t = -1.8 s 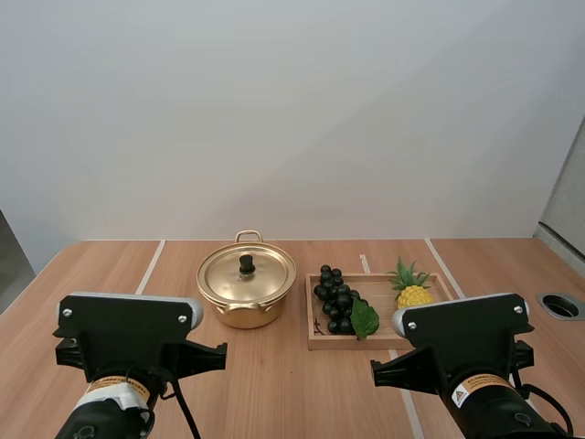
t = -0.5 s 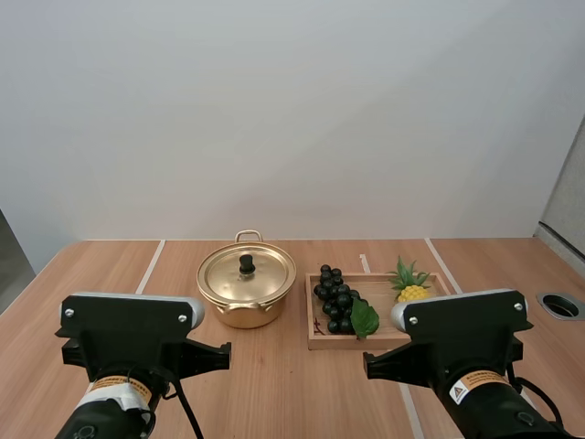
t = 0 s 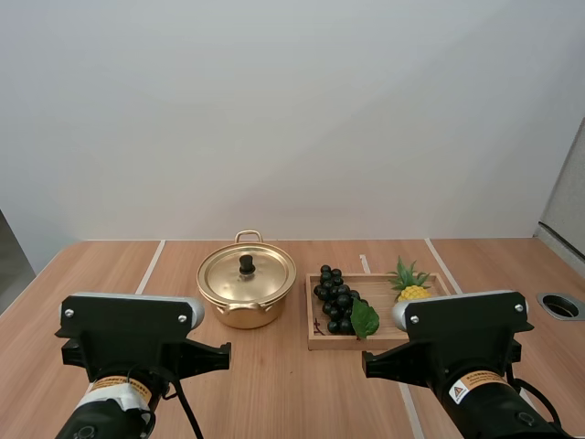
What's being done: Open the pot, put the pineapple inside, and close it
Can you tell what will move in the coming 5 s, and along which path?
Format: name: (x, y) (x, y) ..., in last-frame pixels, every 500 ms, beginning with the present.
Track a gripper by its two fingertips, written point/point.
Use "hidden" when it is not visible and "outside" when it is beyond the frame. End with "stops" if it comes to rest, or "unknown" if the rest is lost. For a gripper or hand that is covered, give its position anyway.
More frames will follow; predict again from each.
robot's left gripper: (172, 313)/(172, 313) (171, 302)/(171, 302) (131, 162)/(131, 162) outside outside (155, 79)/(155, 79) (196, 170)/(196, 170) (215, 200)/(217, 200) (218, 212)/(256, 216) (232, 205)/(268, 212) (231, 242)/(264, 249)
robot's right gripper: (413, 324)/(413, 324) (417, 306)/(417, 306) (533, 140)/(533, 140) outside (477, 58)/(477, 58) (438, 154)/(438, 154) (442, 174)/(442, 174) (442, 185)/(443, 185) (445, 182)/(445, 182) (455, 189)/(455, 189) (444, 243)/(444, 243)

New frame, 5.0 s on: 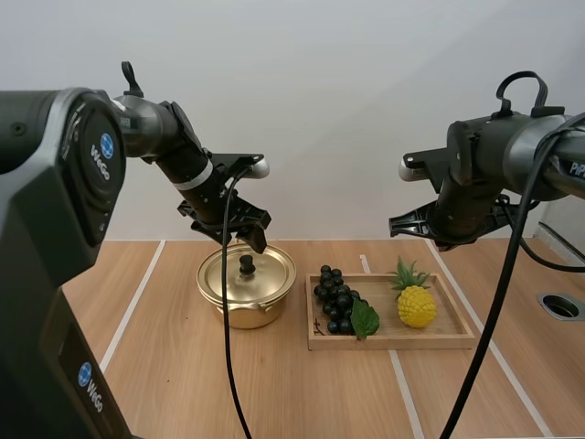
robot's left gripper: (231, 242)/(264, 249) (232, 248)/(263, 256) (239, 241)/(270, 248) (239, 258)/(269, 266) (235, 260)/(264, 269) (247, 262)/(261, 267) (247, 263)/(260, 267) (246, 230)/(259, 235) (241, 185)/(256, 191) stops
robot's right gripper: (444, 243)/(444, 243) (443, 268)/(443, 268) (442, 267)/(442, 267) (441, 265)/(441, 265) (441, 264)/(441, 264) (440, 263)/(440, 263) (440, 263)/(440, 263) (442, 258)/(442, 258) (434, 268)/(436, 268) (397, 282)/(439, 275) (392, 289)/(433, 284)

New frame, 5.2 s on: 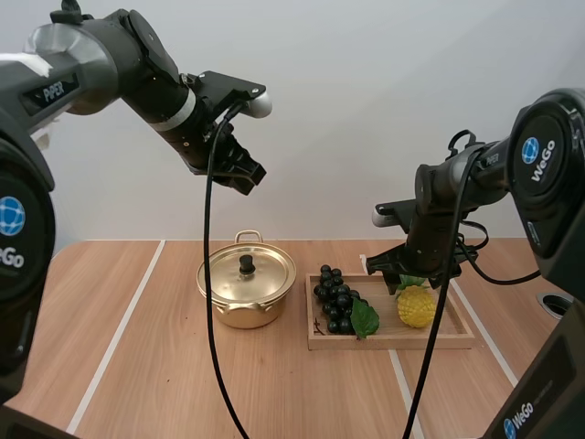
robot's left gripper: (237, 183)/(252, 190) (237, 183)/(251, 190) (237, 183)/(251, 190) (232, 193)/(259, 206) (233, 226)/(259, 236) (232, 248)/(256, 258) (233, 261)/(258, 270) (249, 261)/(271, 271) (234, 264)/(255, 275) (241, 263)/(259, 272) (246, 264)/(257, 269)
robot's right gripper: (392, 289)/(433, 285) (392, 289)/(433, 285) (392, 294)/(434, 290) (392, 306)/(433, 301) stops

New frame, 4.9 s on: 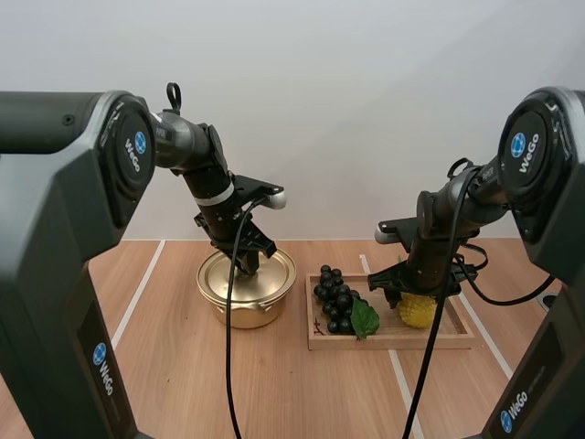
gold pot lid with black knob: (247, 273) (245, 239) (239, 191) (236, 163) hidden hidden hidden hidden hidden hidden hidden
yellow toy pineapple: (414, 298) (414, 298) (414, 298) (413, 298) (414, 298) (415, 293) (417, 216) (359, 165) (283, 201) (245, 252) (246, 272)
robot's left gripper: (246, 265)/(257, 271) (243, 228)/(254, 234) (236, 177)/(249, 185) (225, 118)/(239, 127) outside outside outside outside outside outside outside
robot's right gripper: (393, 304)/(434, 300) (392, 304)/(432, 301) (390, 308)/(431, 305) (393, 308)/(427, 305) (394, 308)/(428, 305) (395, 308)/(429, 305) (401, 224)/(437, 220) (330, 161)/(365, 152) (260, 219)/(291, 203) (227, 273)/(255, 255) (230, 292)/(257, 274)

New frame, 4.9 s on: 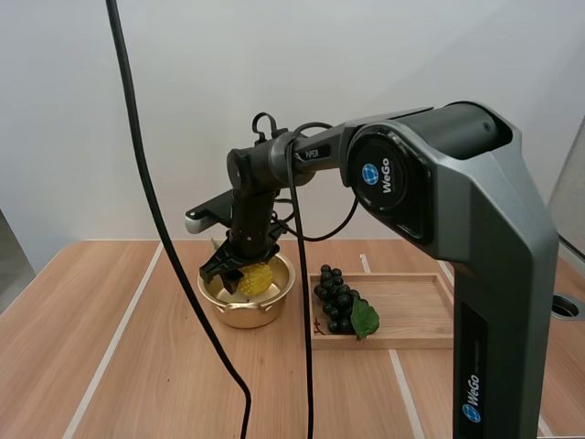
yellow toy pineapple: (245, 271) (249, 279) (252, 286) stops
robot's right gripper: (229, 285)/(256, 267) (234, 297)/(261, 278) (236, 309)/(262, 290) (236, 310)/(262, 291) (235, 309)/(263, 287) (234, 308)/(263, 286) (230, 294)/(259, 272) (226, 257)/(257, 234) (262, 185)/(298, 163) (392, 99)/(434, 90) (464, 112)/(465, 112)

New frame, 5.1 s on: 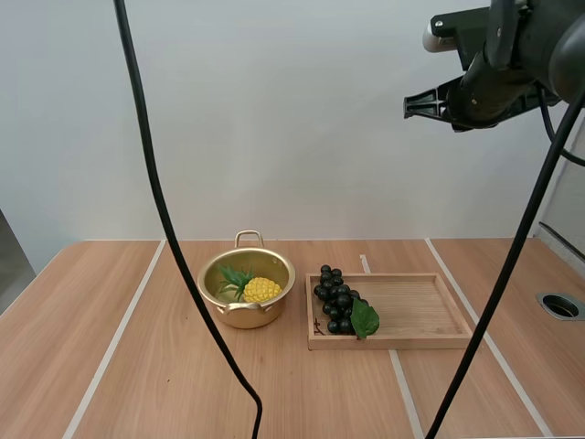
gold pot lid with black knob: hidden (214, 82) (220, 148) (230, 222) (237, 242) (240, 253) (244, 265) (246, 271) stops
robot's left gripper: outside outside/(207, 1) (216, 155)/(230, 160) (224, 217)/(237, 221) (231, 237)/(244, 241) (246, 250)/(258, 255) (241, 252)/(253, 257) (242, 261)/(253, 266) (243, 264)/(254, 269) (232, 258)/(264, 271) (226, 175)/(261, 191)
robot's right gripper: (462, 122)/(462, 122) (450, 170)/(450, 170) (442, 188)/(443, 188) (437, 200)/(437, 200) (434, 207)/(434, 207) stops

